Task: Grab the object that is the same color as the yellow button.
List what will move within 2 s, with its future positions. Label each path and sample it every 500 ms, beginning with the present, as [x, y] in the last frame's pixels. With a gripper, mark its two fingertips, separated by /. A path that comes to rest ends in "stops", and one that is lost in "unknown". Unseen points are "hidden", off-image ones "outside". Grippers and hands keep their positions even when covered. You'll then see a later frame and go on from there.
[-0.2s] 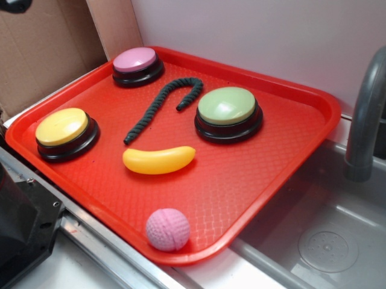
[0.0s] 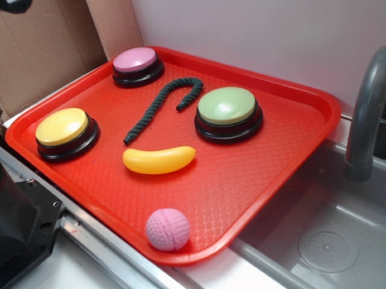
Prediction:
robot's right gripper: outside/[18, 7] [12, 9]/[32, 26] [114, 68]/[122, 105] [154, 130]/[158, 168] [162, 151]/[164, 180]

